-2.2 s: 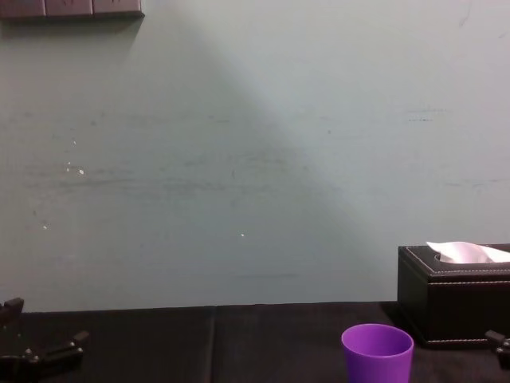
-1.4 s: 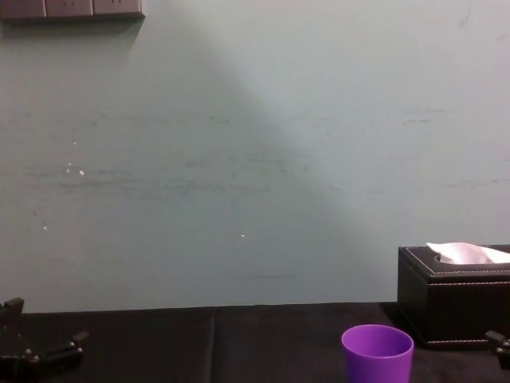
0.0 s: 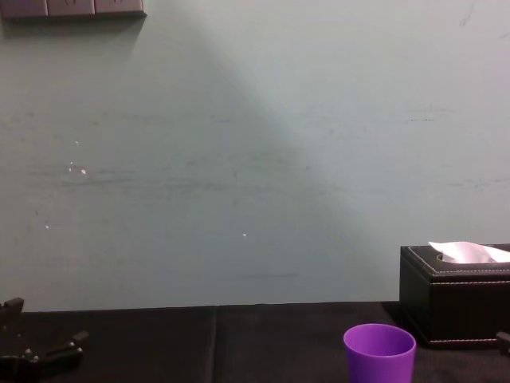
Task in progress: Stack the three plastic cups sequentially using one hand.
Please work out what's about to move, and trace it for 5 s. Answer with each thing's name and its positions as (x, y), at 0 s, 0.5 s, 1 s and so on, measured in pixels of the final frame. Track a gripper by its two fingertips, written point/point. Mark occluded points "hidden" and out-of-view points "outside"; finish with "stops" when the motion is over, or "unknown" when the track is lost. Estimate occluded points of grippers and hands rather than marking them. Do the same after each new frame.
yellow-green plastic cup: hidden hidden hidden hidden hidden hidden hidden hidden hidden (508, 381) (496, 337)
right gripper: (500, 337)/(508, 305) outside outside outside outside outside outside outside outside outside (480, 332)/(500, 308)

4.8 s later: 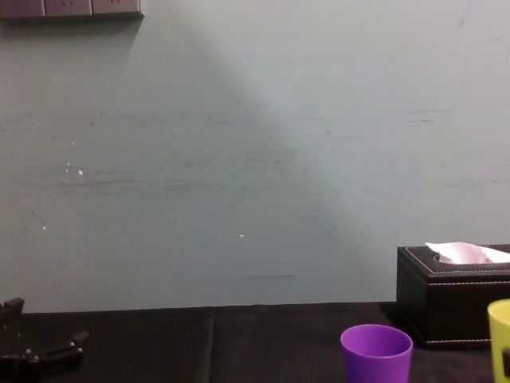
yellow-green plastic cup: (508, 363) (476, 297) (412, 266) (384, 282) (379, 297) (379, 310) (379, 342) (379, 360) stops
right gripper: (505, 361)/(508, 335) (443, 289)/(484, 267) (379, 259)/(420, 239) (353, 276)/(392, 257) (349, 292)/(387, 272) (350, 307)/(388, 286) (347, 315)/(392, 286) (350, 315)/(400, 281) (363, 311)/(414, 278) (437, 314)/(489, 283) outside

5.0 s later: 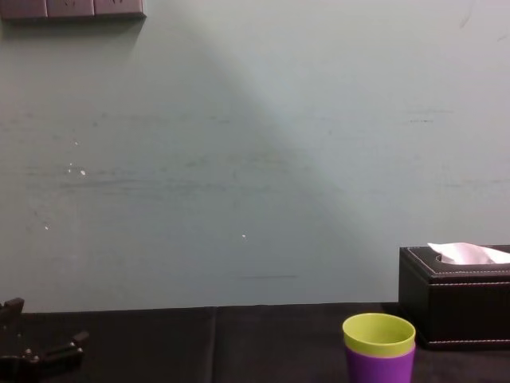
blue plastic cup: hidden hidden hidden hidden hidden hidden hidden (390, 381) (433, 332) (431, 266) (398, 256)
right gripper: outside outside outside outside outside outside outside (359, 381)/(405, 381) (401, 337)/(442, 304) (399, 265)/(439, 241) (369, 254)/(407, 234)

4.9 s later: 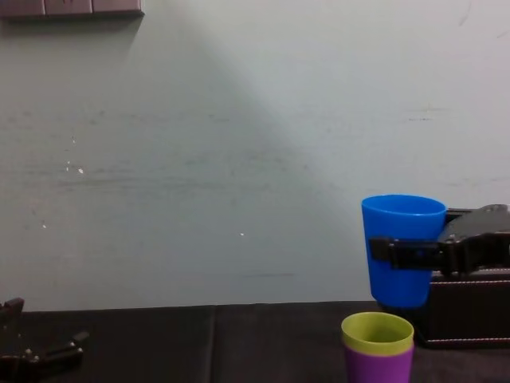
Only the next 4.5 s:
blue plastic cup: (402, 250) (383, 279) (379, 303) (378, 334) (379, 349) stops
right gripper: (372, 247)/(411, 227) (354, 279)/(391, 258) (352, 305)/(388, 283) (351, 314)/(391, 286) (348, 315)/(394, 282) (367, 296)/(414, 265) (459, 288)/(508, 260) outside outside outside

